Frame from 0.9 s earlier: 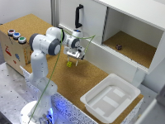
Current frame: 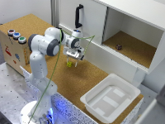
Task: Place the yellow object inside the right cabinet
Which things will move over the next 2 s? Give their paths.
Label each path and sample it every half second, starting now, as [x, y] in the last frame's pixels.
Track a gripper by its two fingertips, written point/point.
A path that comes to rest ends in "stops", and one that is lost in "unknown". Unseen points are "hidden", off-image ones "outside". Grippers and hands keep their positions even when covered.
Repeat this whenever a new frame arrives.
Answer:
yellow cube: [69, 64] [69, 64] [69, 64] [71, 63] [73, 62]
gripper: [77, 62]/[69, 60] [76, 62]/[68, 59] [76, 62]/[68, 60] [74, 62]/[69, 60] [77, 59]/[75, 58]

